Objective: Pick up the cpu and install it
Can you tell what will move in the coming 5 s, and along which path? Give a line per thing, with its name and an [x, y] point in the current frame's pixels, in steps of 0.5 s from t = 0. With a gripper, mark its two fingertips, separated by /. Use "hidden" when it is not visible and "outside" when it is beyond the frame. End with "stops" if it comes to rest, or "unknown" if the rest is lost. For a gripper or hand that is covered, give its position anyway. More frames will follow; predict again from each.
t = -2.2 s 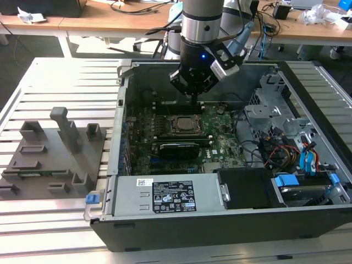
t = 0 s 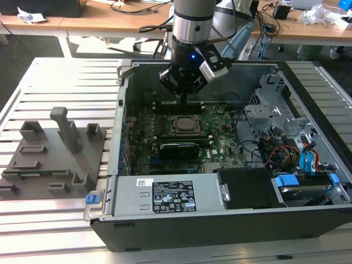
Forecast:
gripper: [181, 111]/[180, 111] [179, 111]/[179, 111] [177, 111]/[177, 111] [175, 111]/[175, 111] [173, 111]/[173, 111] [171, 111]/[171, 111] [170, 111]/[170, 111] [168, 111]/[168, 111] [166, 111]/[166, 111] [163, 111]/[163, 111] [160, 110]/[160, 110]

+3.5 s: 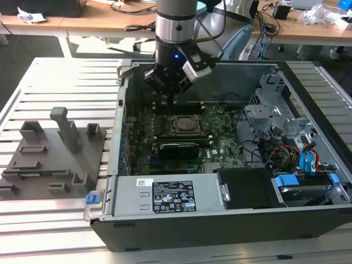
gripper: [168, 111]/[168, 111] [166, 111]/[166, 111] [163, 111]/[163, 111] [160, 110]/[160, 110] [158, 108]/[157, 108] [157, 106]/[157, 106] [159, 106]/[159, 106] [161, 107]/[160, 107] [163, 107]/[162, 107] stops

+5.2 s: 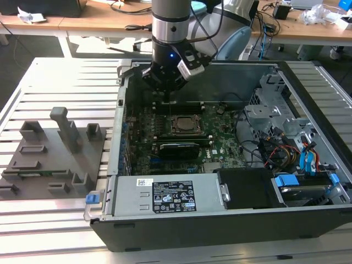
metal CPU socket lever: [170, 108] [171, 108] [172, 109] [178, 109] [182, 110] stops
gripper: [165, 107]/[165, 107] [167, 107]/[167, 107] [168, 107]/[168, 107] [170, 107]/[169, 107] [171, 107]/[170, 107] [172, 107]/[171, 107] [173, 107]/[172, 107] [174, 107]/[173, 107] stops

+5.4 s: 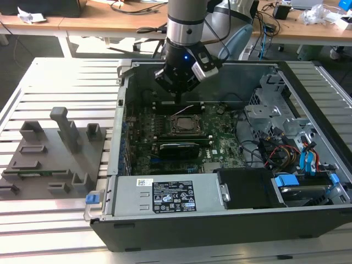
gripper: [176, 108]/[176, 108] [176, 108]/[176, 108] [176, 110]/[176, 110] [176, 111]/[176, 111] [176, 113]/[176, 113] [177, 114]/[177, 114] [180, 114]/[180, 114] [182, 115]/[182, 115] [185, 116]/[185, 116] [187, 117]/[186, 117] [187, 118]/[187, 118]

